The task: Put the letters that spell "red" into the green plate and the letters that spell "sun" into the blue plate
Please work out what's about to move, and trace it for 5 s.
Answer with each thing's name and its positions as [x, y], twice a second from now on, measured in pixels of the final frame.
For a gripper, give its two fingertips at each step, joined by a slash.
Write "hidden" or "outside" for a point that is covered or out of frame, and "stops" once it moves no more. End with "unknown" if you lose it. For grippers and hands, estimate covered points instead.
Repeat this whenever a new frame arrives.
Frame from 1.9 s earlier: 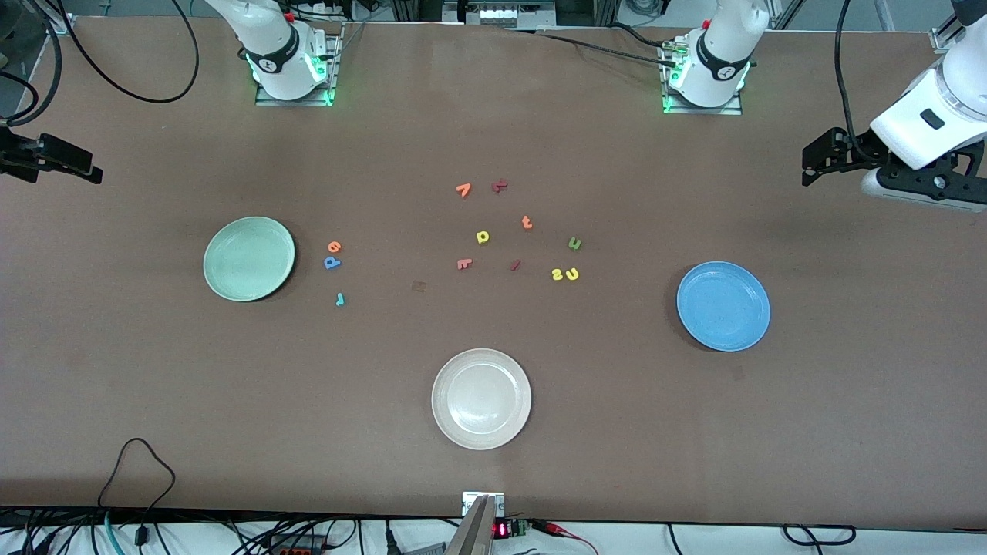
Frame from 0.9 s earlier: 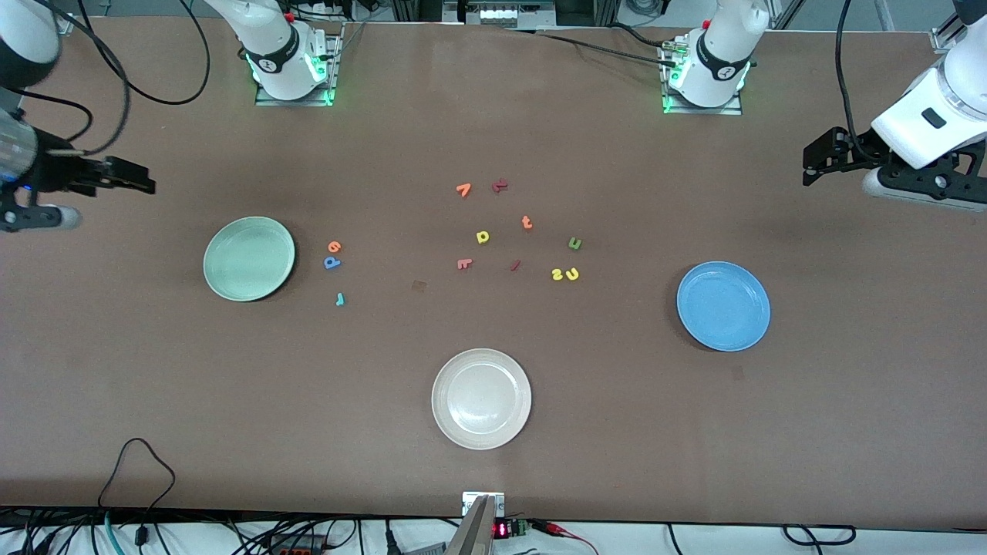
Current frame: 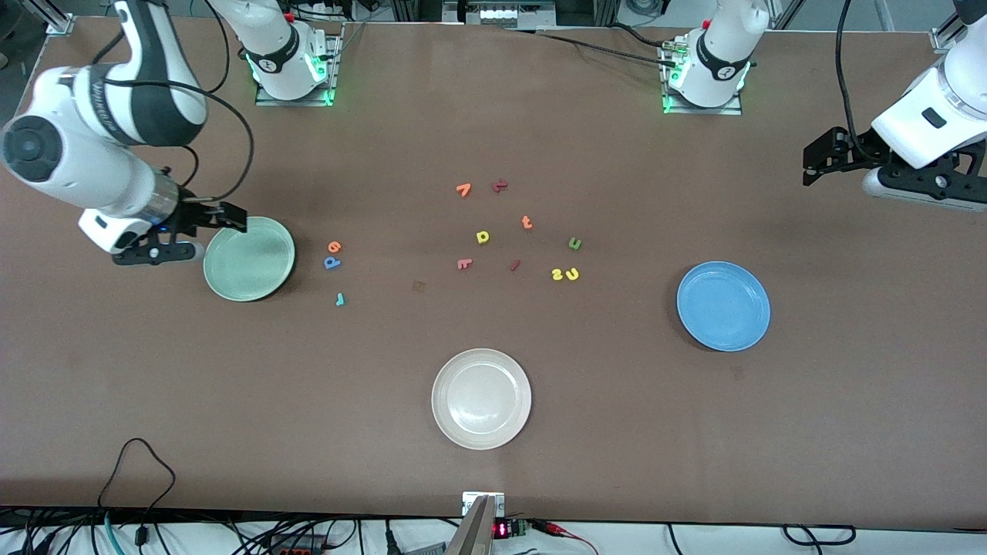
robot's left gripper: [806, 181]/[871, 191] [806, 179]/[870, 189] [805, 176]/[869, 187] [804, 174]/[868, 184] [804, 174]/[868, 184] [804, 174]/[868, 184] [804, 170]/[867, 181] [804, 170]/[867, 180] [803, 165]/[865, 175] [791, 170]/[851, 180] [743, 203]/[795, 216]
robot's right gripper: [196, 233]/[242, 228] [246, 238]/[289, 237] [275, 245]/[313, 245] [286, 250]/[320, 249] [298, 251]/[331, 250] [311, 249]/[342, 247] [312, 250]/[342, 247] [319, 250]/[348, 246] stops

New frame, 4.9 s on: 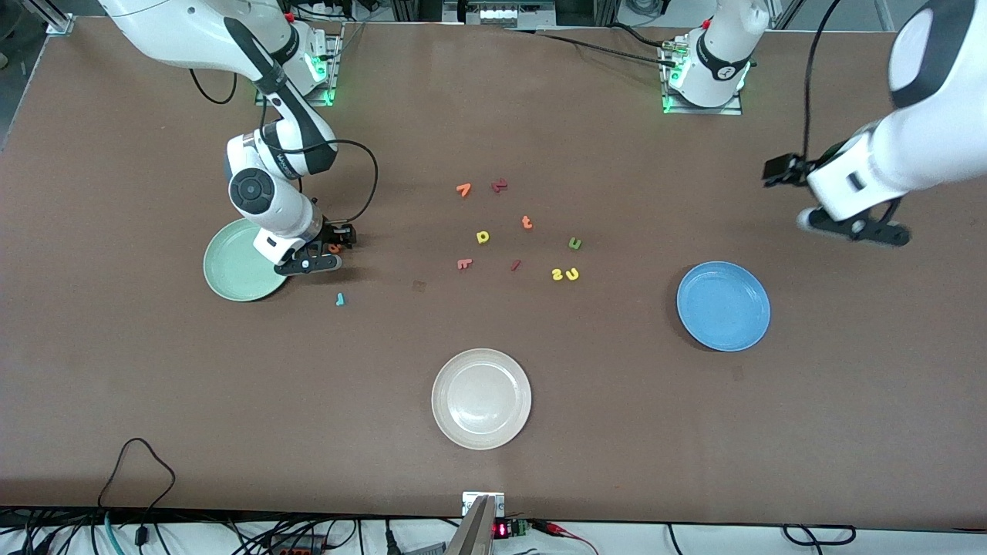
orange letter e: [335, 247] [335, 247] [335, 247] [335, 247] [332, 249] [278, 251] [256, 254] [255, 257] [255, 260] hidden hidden
robot's left gripper: [770, 181]/[826, 193] [658, 241]/[705, 253] [581, 246]/[620, 260] [566, 243]/[597, 255] [564, 237]/[585, 246] [569, 240]/[581, 244] [578, 237]/[588, 241] [689, 257]/[701, 261] [709, 287]/[720, 290] [698, 289]/[732, 302] [638, 280]/[677, 295]
robot's right gripper: [322, 249]/[348, 245] [324, 249]/[348, 246] [325, 249]/[347, 246] [329, 249]/[344, 247] [330, 249]/[342, 248] [279, 253]/[292, 251] [223, 254]/[236, 252] [243, 259]/[255, 256] [227, 265]/[263, 256] [252, 266]/[295, 255] [283, 267]/[323, 255]

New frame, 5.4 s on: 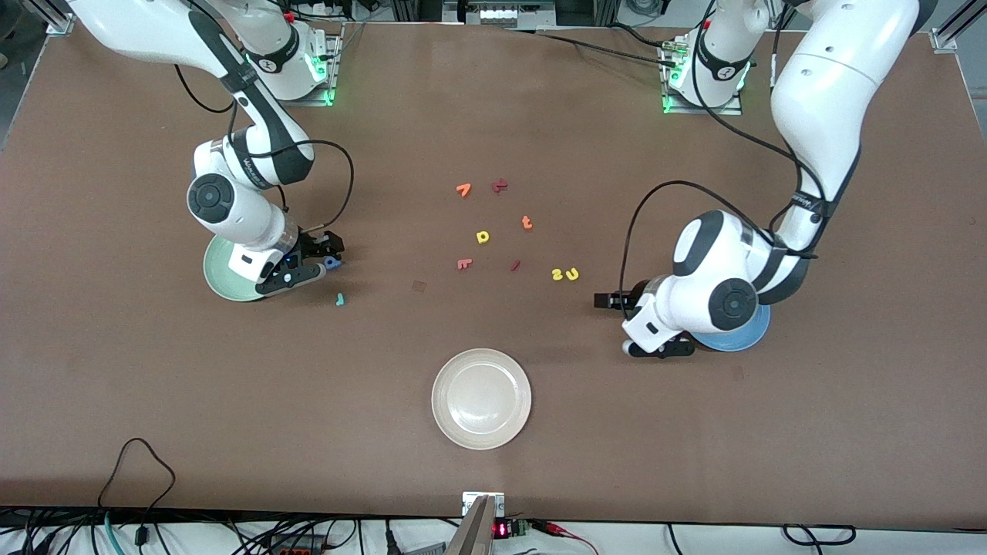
yellow letter u: [572, 274] [572, 274] [572, 274] [572, 274] hidden hidden hidden hidden hidden [711, 319] [711, 319]
robot's left gripper: [599, 300]/[639, 299] [568, 292]/[602, 272] [576, 291]/[601, 275] [567, 282]/[589, 269] [561, 275]/[581, 264] [566, 274]/[576, 268] [612, 284]/[622, 279] [711, 306]/[722, 303] [704, 313]/[725, 309] [633, 287]/[677, 288] [548, 267]/[589, 272]
robot's right gripper: [301, 270]/[338, 257] [317, 267]/[344, 258] [320, 267]/[342, 259] [321, 268]/[344, 260] [319, 270]/[341, 261] [322, 269]/[344, 261] [322, 270]/[342, 261] [322, 270]/[342, 262] [325, 270]/[340, 264] [291, 272]/[308, 266] [242, 271]/[259, 266]

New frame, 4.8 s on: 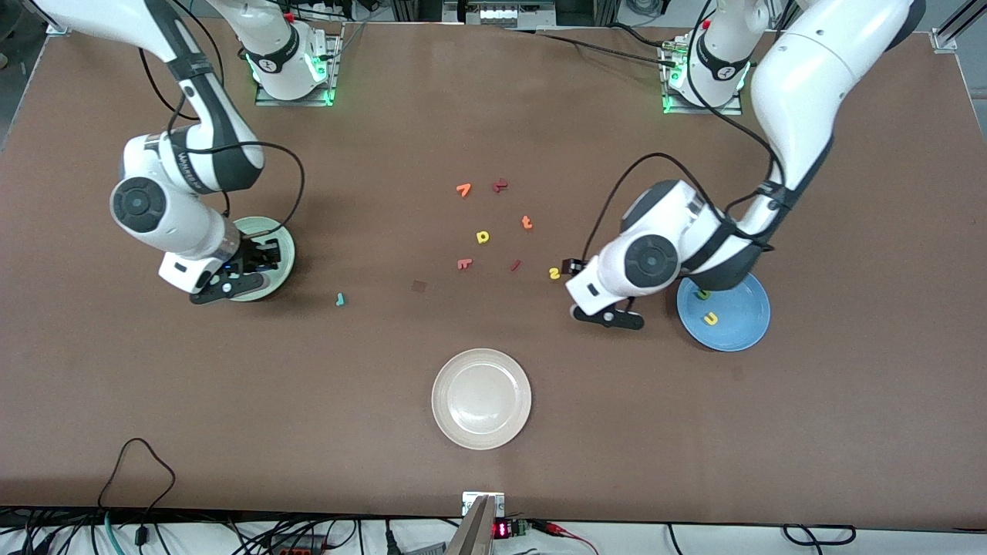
yellow letter s: [554, 273] hidden hidden hidden hidden hidden hidden hidden hidden [725, 318] [725, 318]
robot's left gripper: [574, 271]/[616, 278] [539, 266]/[578, 268] [545, 270]/[574, 272] [548, 270]/[565, 271] [563, 274]/[572, 274] [669, 293]/[679, 293] [718, 308]/[728, 309] [709, 308]/[741, 312] [696, 293]/[744, 301] [724, 261]/[779, 267] [777, 235]/[837, 239]
robot's right gripper: [255, 271]/[273, 266] [248, 275]/[271, 268] [225, 283]/[267, 272] [284, 288]/[326, 279] [307, 291]/[342, 284] [319, 299]/[347, 292] [328, 302]/[348, 297] [330, 305]/[351, 300] [333, 305]/[343, 303] [333, 307]/[341, 306] [253, 295]/[262, 293]

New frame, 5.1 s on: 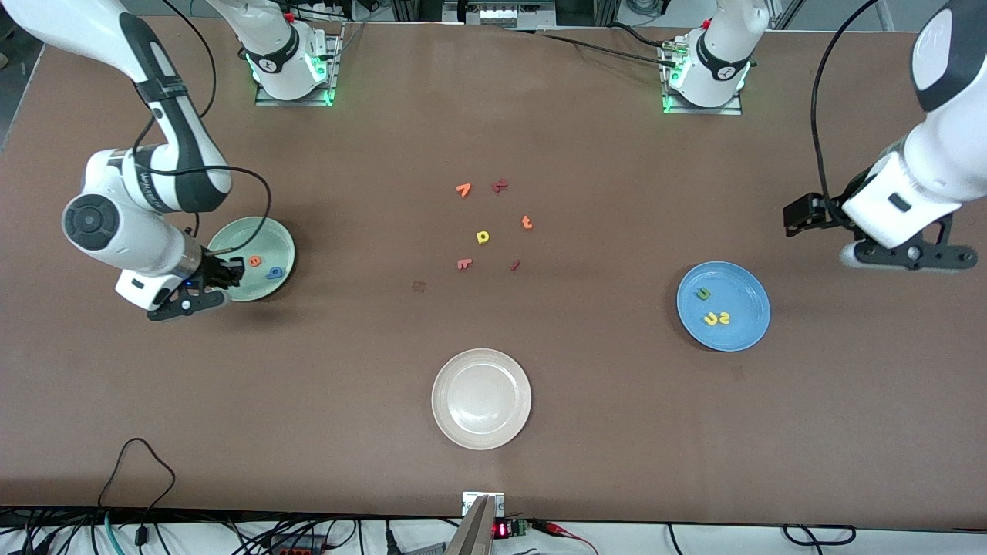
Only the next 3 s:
robot's left gripper: [790, 230]/[853, 233] [814, 205]/[879, 206] [810, 189]/[877, 192] [795, 188]/[860, 192] stops
robot's right gripper: [228, 286]/[236, 283] [246, 278]/[258, 275] [182, 277]/[228, 266] [74, 223]/[137, 214] [28, 201]/[95, 196] [35, 204]/[101, 199] [53, 198]/[114, 192]

